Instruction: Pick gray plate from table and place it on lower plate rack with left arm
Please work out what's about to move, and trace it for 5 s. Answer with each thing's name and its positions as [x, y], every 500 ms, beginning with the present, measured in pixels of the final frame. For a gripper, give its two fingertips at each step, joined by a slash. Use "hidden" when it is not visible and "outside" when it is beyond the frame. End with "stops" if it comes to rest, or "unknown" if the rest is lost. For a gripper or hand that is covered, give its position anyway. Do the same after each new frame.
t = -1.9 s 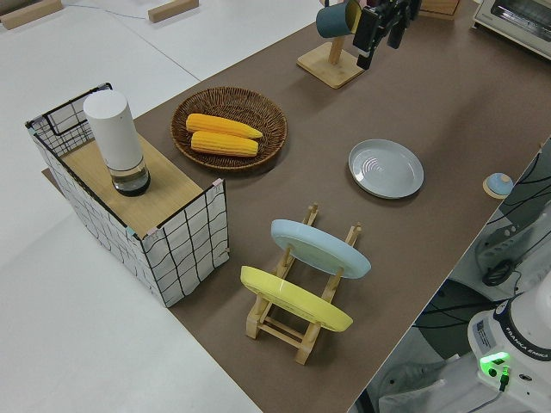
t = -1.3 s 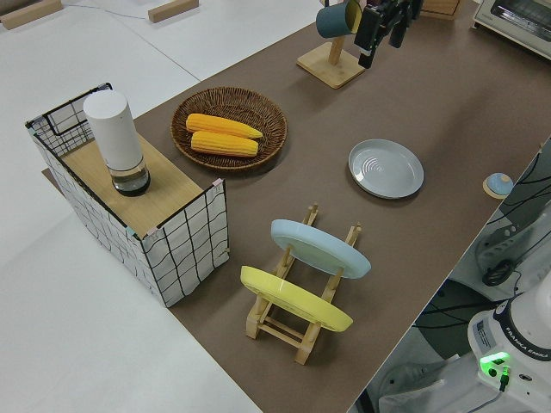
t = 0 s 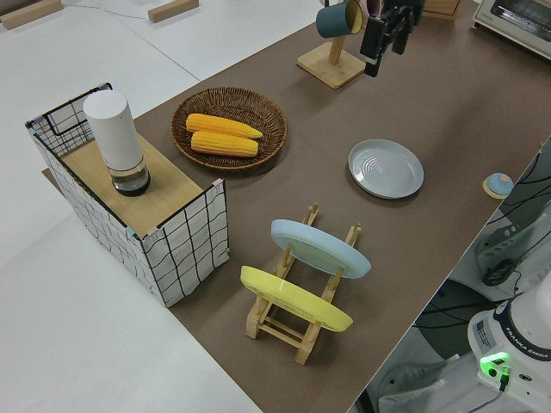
gray plate: [386, 169] [386, 169] [386, 169] [386, 169] [386, 169] [386, 169] [386, 169] [386, 168] [387, 167] [386, 164] [384, 155]
robot gripper: [370, 75]/[398, 52] [371, 97]/[397, 74] [371, 120]/[396, 95] [371, 141]/[394, 116] [368, 159]/[389, 135] [364, 177]/[385, 153] [362, 192]/[381, 169] [365, 193]/[379, 175] [368, 193]/[377, 182] [369, 189]/[374, 181] [367, 173]/[372, 166]

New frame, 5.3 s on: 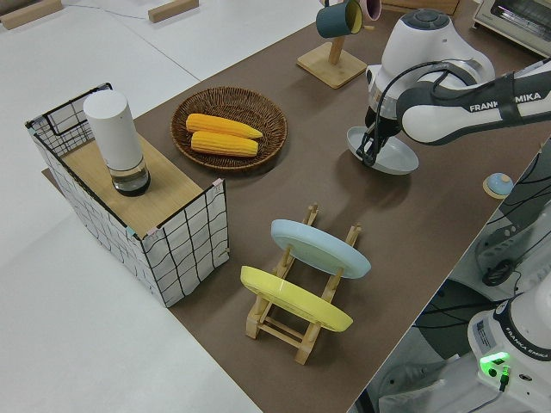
gray plate: [382, 151] [396, 120] [409, 89] [404, 103] [398, 118] [387, 133] [377, 149] [366, 168] [354, 193] [347, 201] [340, 206]
robot gripper: [366, 165]/[370, 158] [377, 133]/[381, 126] [388, 102]/[393, 94] [384, 110]/[388, 103] [379, 118]/[384, 111] [370, 125]/[374, 119] [361, 132]/[365, 126] [350, 147]/[355, 141] [339, 172]/[343, 166] [332, 180]/[336, 175] [325, 186]/[330, 181]

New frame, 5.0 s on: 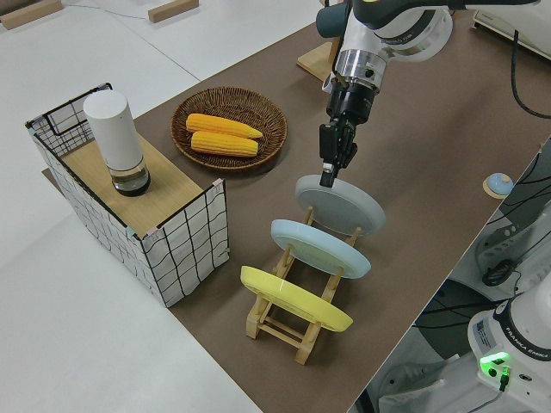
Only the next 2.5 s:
robot gripper: [325, 186]/[330, 181] [320, 187]/[331, 186] [330, 164]/[346, 160] [344, 136]/[365, 126] [351, 99]/[377, 84] [357, 60]/[387, 42]

